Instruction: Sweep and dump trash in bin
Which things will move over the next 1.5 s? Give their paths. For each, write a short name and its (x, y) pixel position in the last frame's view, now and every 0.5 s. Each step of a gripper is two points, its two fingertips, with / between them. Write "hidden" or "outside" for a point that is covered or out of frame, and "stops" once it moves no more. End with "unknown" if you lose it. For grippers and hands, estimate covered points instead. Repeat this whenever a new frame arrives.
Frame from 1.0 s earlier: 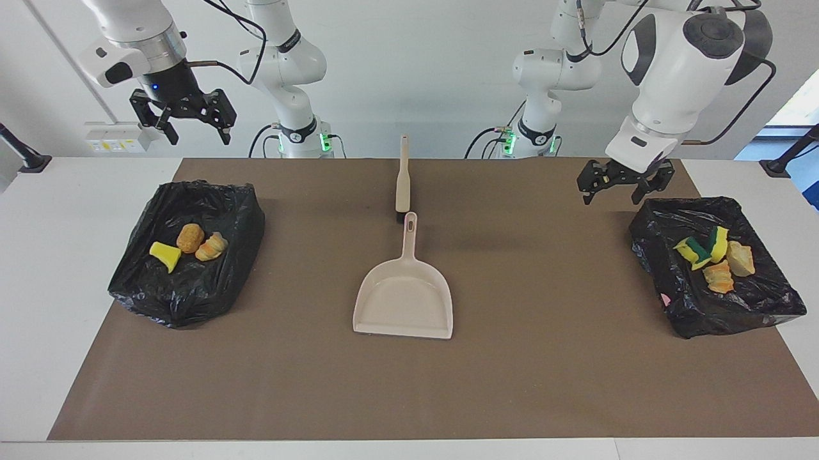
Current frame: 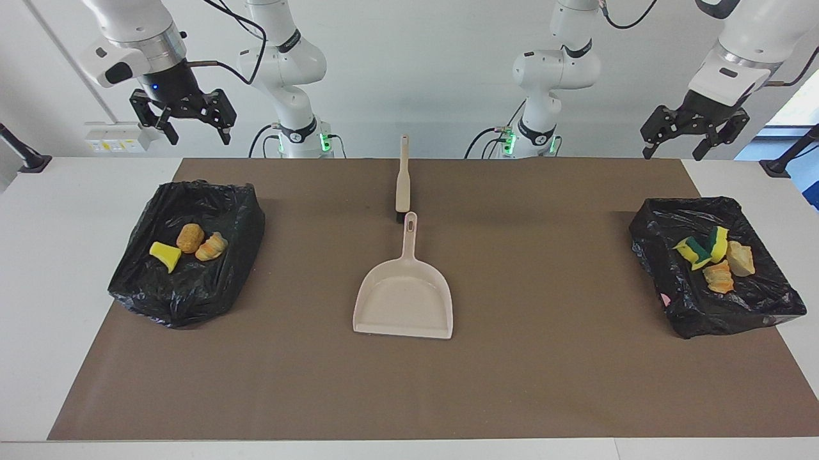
robot's left gripper: (648, 156)/(694, 157) (654, 139)/(702, 140) (642, 128)/(689, 130) (647, 129)/(693, 130)

